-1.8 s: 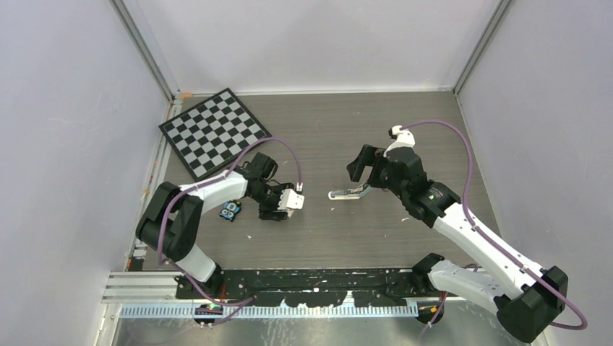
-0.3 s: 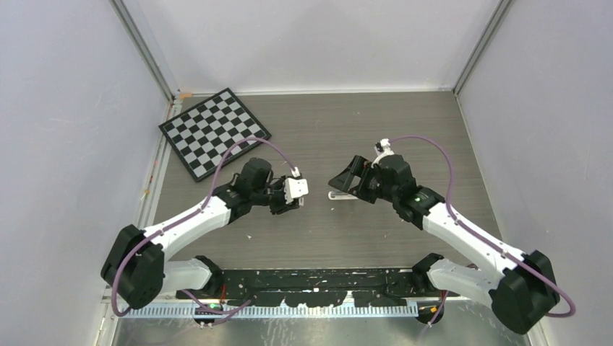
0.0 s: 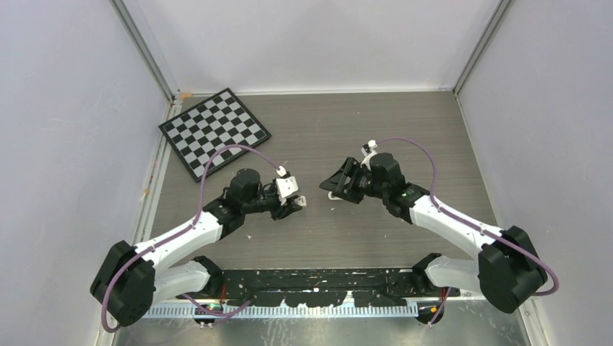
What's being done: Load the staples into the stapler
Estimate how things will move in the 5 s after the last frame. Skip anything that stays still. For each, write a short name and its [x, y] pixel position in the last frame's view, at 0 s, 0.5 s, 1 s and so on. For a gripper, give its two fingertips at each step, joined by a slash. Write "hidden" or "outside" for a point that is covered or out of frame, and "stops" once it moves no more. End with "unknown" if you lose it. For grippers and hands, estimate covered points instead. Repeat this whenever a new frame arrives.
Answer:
robot's right gripper: [321, 186]/[332, 193] [308, 198]/[317, 204] [310, 195]/[320, 200] [308, 197]/[317, 202] [306, 200]/[315, 205] [305, 202]/[314, 206] [305, 203]/[313, 206] [307, 202]/[316, 206] [307, 198]/[318, 202] [301, 201]/[310, 205] [301, 204]/[305, 205]

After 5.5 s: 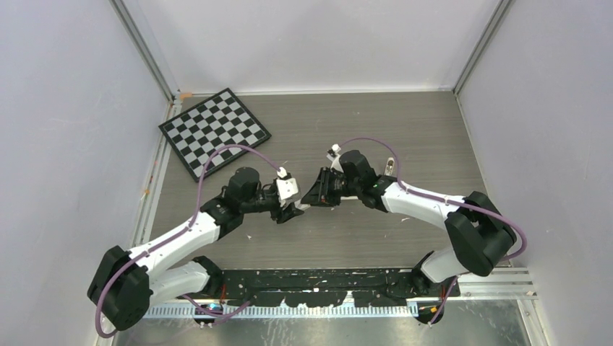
white staple box sleeve: [303, 205] [307, 201] [307, 201] [308, 201] [311, 200] [315, 201] [330, 215] [344, 228] stops
inner tray of staples: hidden [302, 203] [303, 203] [303, 203] [303, 203] [302, 204] [299, 212] [296, 219] stops
robot's left gripper: [299, 195]/[304, 211] [293, 193]/[298, 219] [293, 195]/[298, 219] [295, 195]/[298, 213] [296, 199]/[297, 208] [292, 202]/[293, 210] [289, 212]/[291, 221] [290, 211]/[293, 224] [266, 170]/[287, 192] [221, 182]/[249, 187] [206, 181]/[236, 186]
robot's right gripper: [303, 201]/[306, 202] [309, 196]/[312, 198] [308, 195]/[311, 197] [308, 196]/[311, 197] [308, 197]/[311, 198] [318, 196]/[321, 197] [335, 216]/[340, 218] [344, 223]/[352, 225] [350, 210]/[360, 212] [313, 205]/[321, 205] [283, 215]/[290, 213]

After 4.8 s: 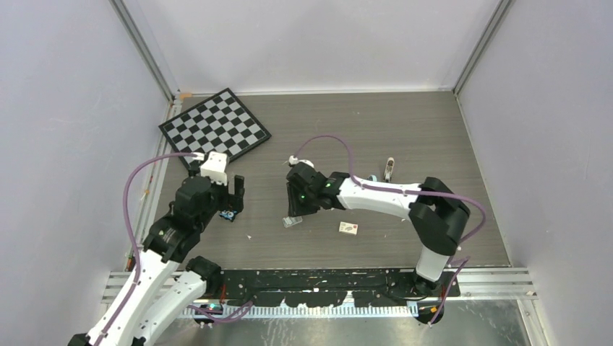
robot's left gripper: [215, 183]/[243, 188] [199, 181]/[229, 184] stops
robot's right gripper: [291, 213]/[298, 212] [284, 218]/[290, 216] [285, 220]/[290, 218] [284, 220]/[289, 218] [284, 221]/[288, 220] [284, 221]/[287, 220] [285, 221]/[287, 220] [285, 220]/[287, 219] [284, 216]/[286, 215] [307, 214]/[309, 213] [333, 212]/[335, 211]

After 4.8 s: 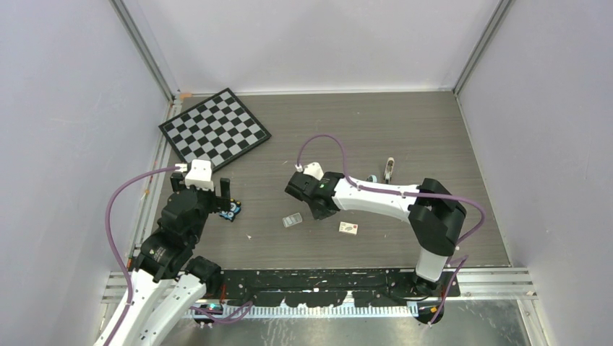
robot's right gripper: [325, 213]/[327, 212] [335, 216]/[337, 215] [330, 218]/[333, 216] [323, 215]/[326, 213] [327, 207]/[333, 208] [333, 211]/[340, 214] [331, 211]/[338, 214] [330, 212]/[337, 215] [328, 213]/[335, 216] stops

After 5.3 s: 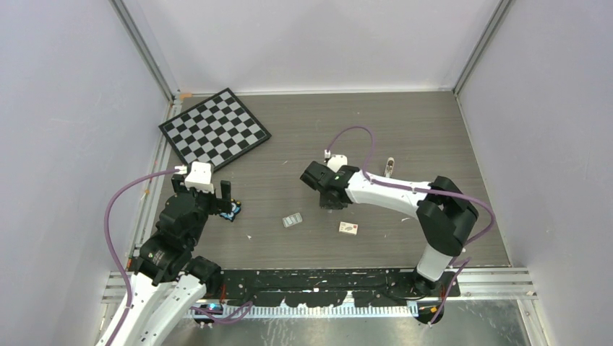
robot's right gripper: [330, 204]/[334, 204] [368, 167]/[372, 167] [404, 157]/[408, 158] [401, 165]/[404, 166] [391, 170]/[395, 171] [389, 172]/[393, 172] stops

